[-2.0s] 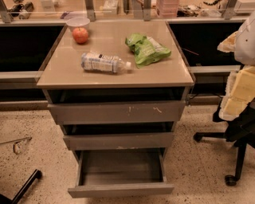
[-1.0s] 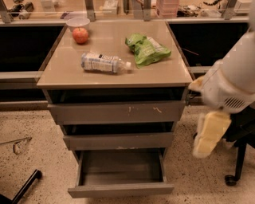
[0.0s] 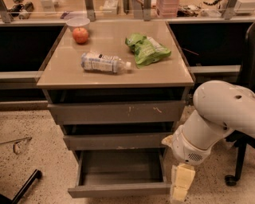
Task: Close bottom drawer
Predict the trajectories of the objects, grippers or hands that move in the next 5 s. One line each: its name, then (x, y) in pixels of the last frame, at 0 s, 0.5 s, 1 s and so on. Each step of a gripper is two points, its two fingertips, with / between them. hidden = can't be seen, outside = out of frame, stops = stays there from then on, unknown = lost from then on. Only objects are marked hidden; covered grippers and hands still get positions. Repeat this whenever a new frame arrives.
white gripper with yellow fingers: (162, 142)/(175, 202) (156, 155)/(167, 202) (155, 164)/(163, 202) (155, 167)/(160, 202) (154, 168)/(159, 202) (150, 174)/(153, 202) (144, 178)/(145, 202) (143, 180)/(143, 202) (140, 186)/(139, 202) (136, 192)/(134, 202) (133, 192)/(130, 202)

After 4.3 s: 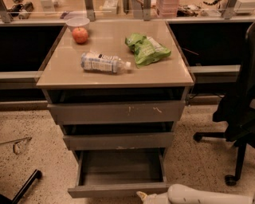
gray bottom drawer: (121, 174) (121, 174) (121, 174) (121, 174) (121, 169) (121, 168) (121, 168) (121, 165) (121, 163) stops
white gripper with yellow fingers: (137, 192)/(135, 202) (134, 192)/(131, 202) (132, 192)/(128, 202) (129, 191)/(125, 202) (128, 185)/(123, 202) (127, 183)/(122, 202) (122, 178)/(116, 202) (119, 171)/(113, 202) (121, 167)/(113, 198) (123, 165)/(115, 197) (127, 165)/(117, 198)

